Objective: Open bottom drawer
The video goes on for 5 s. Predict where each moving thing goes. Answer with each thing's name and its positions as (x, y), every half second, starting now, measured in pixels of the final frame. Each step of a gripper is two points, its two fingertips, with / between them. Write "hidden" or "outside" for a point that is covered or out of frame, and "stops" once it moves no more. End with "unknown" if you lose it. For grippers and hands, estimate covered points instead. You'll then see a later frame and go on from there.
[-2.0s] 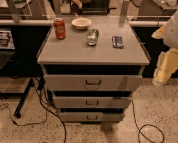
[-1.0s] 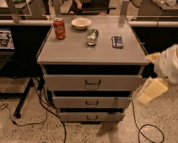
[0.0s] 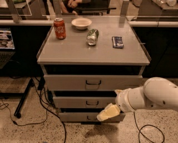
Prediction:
robot gripper with yellow fingers: (98, 118)/(115, 91) (100, 109)/(111, 93) (103, 102)/(106, 97) (104, 101)/(105, 99) (105, 103)/(106, 101) (107, 116)/(107, 114) (108, 129)/(109, 127) (106, 133)/(107, 132) (107, 132)/(108, 130) (107, 131)/(108, 129) (107, 127)/(108, 126)

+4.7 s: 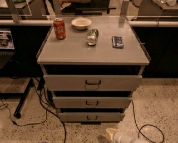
robot gripper with yellow fingers: (107, 130)/(108, 129) (107, 126)/(108, 124) (107, 124)/(108, 123) (108, 122)/(109, 121) (109, 118)/(111, 116) (109, 116)/(110, 115) (108, 114)/(110, 113) (110, 112)/(111, 111) (111, 112)/(113, 111) stops

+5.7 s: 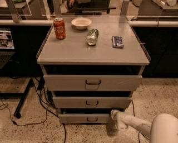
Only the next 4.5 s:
gray drawer with black handle: (92, 117) (92, 119) (92, 120) (92, 121) (92, 122) (91, 123) (92, 126) (92, 128) stops
robot gripper with yellow fingers: (111, 113)/(112, 112) (111, 116)/(112, 115) (112, 118)/(113, 117) (110, 119)/(111, 118) (110, 121)/(111, 119) (111, 122)/(112, 121) (113, 127)/(113, 125) (114, 130)/(115, 128) (115, 131)/(116, 129) (114, 128)/(115, 126)

